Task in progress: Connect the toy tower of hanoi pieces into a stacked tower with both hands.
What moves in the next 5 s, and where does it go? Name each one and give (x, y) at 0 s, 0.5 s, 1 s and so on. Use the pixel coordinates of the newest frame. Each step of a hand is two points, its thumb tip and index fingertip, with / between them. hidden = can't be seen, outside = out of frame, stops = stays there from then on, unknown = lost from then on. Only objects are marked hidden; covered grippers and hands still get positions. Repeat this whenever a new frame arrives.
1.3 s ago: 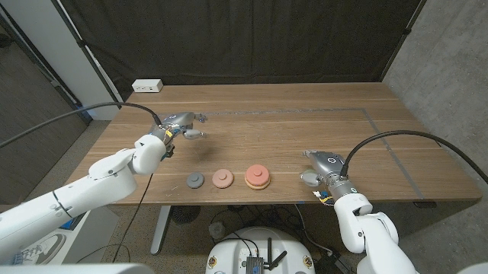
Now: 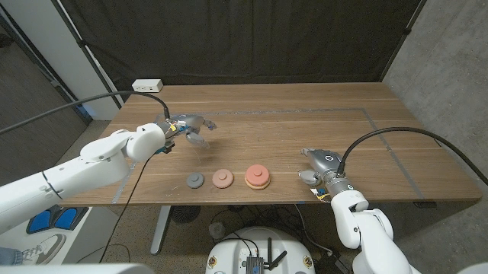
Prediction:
left robot hand: (208, 147)/(216, 127) (208, 153)/(218, 133) (209, 159)/(219, 139) (209, 165)/(221, 145) (211, 171)/(225, 151) (212, 177)/(227, 155) (212, 181)/(228, 159) (212, 184)/(229, 162) (213, 187)/(229, 165) stops

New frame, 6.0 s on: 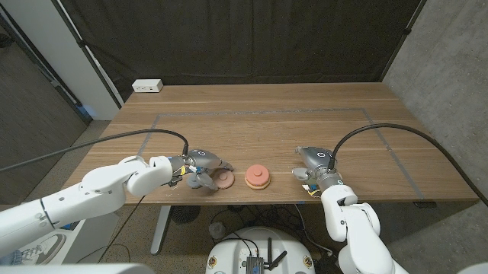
dusty pink disc: (223, 178) (224, 178) (223, 178) (223, 178) (223, 175) (223, 171) (223, 167) (224, 165) (228, 163) (235, 162) (242, 162)
left robot hand: (217, 190)/(233, 170) (218, 190)/(234, 170) (217, 190)/(233, 170) (217, 190)/(232, 170) (216, 186)/(231, 167) (216, 182)/(230, 162) (216, 177)/(230, 158) (217, 174)/(232, 156) (221, 172)/(236, 154) (226, 170)/(243, 153) (233, 170)/(251, 153)

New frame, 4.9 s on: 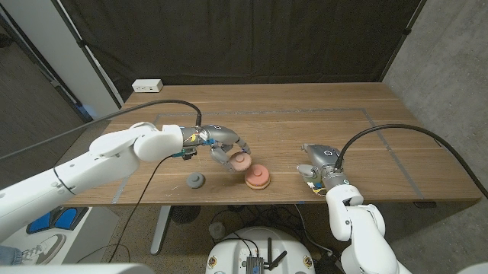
dusty pink disc: (240, 161) (247, 162) (253, 164) (256, 167) (257, 168) (258, 170) stops
left robot hand: (231, 170)/(249, 153) (240, 171)/(257, 154) (244, 173)/(261, 156) (247, 176)/(265, 159) (248, 178)/(266, 160) (249, 179)/(267, 162) (249, 180)/(266, 163) (249, 182)/(265, 164) (249, 182)/(267, 165) (248, 182)/(267, 164) (246, 182)/(265, 161)

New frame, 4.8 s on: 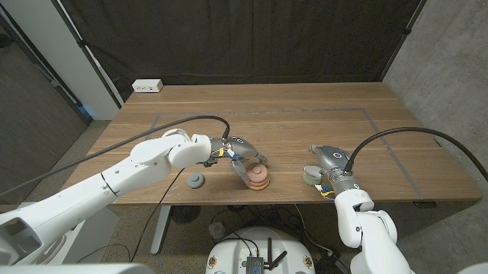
left robot hand: (248, 182)/(267, 162) (243, 181)/(261, 160) (235, 175)/(252, 155) (229, 173)/(242, 153) (224, 169)/(233, 148) (218, 166)/(223, 146) (211, 164)/(213, 144) (207, 165)/(210, 145) (204, 163)/(207, 143) (202, 161)/(205, 142) (201, 160)/(205, 141)
right robot hand: (304, 168)/(309, 148) (304, 167)/(308, 148) (303, 165)/(307, 145) (302, 164)/(305, 145) (301, 163)/(304, 144) (300, 161)/(303, 142) (300, 159)/(303, 141) (300, 160)/(303, 142) (303, 163)/(306, 144) (305, 167)/(308, 146) (305, 172)/(309, 150)

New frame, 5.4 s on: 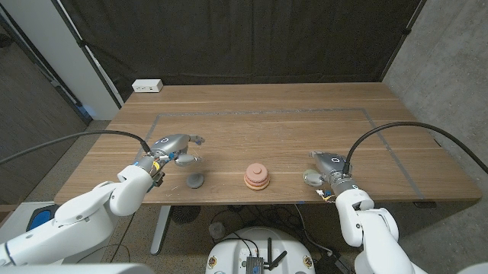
right robot hand: (305, 176)/(310, 154) (307, 180)/(311, 156) (307, 181)/(312, 158) (307, 184)/(312, 161) (307, 185)/(312, 164) (308, 185)/(313, 165) (308, 185)/(313, 166) (307, 184)/(312, 166) (307, 184)/(312, 166) stops

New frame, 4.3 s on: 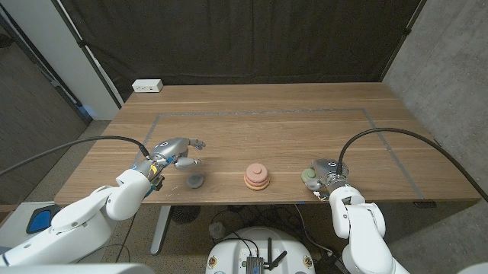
green disc: (310, 176) (309, 174) (308, 172) (305, 169) (300, 167) (292, 165) (285, 163) (277, 161) (270, 161) (263, 161) (258, 161)
right robot hand: (307, 183)/(311, 165) (305, 181)/(311, 164) (304, 179)/(310, 162) (302, 178)/(308, 160) (296, 177)/(301, 157) (290, 175)/(293, 154) (284, 173)/(285, 152) (276, 172)/(276, 150) (268, 171)/(268, 150) (262, 171)/(261, 150) (258, 171)/(256, 150)

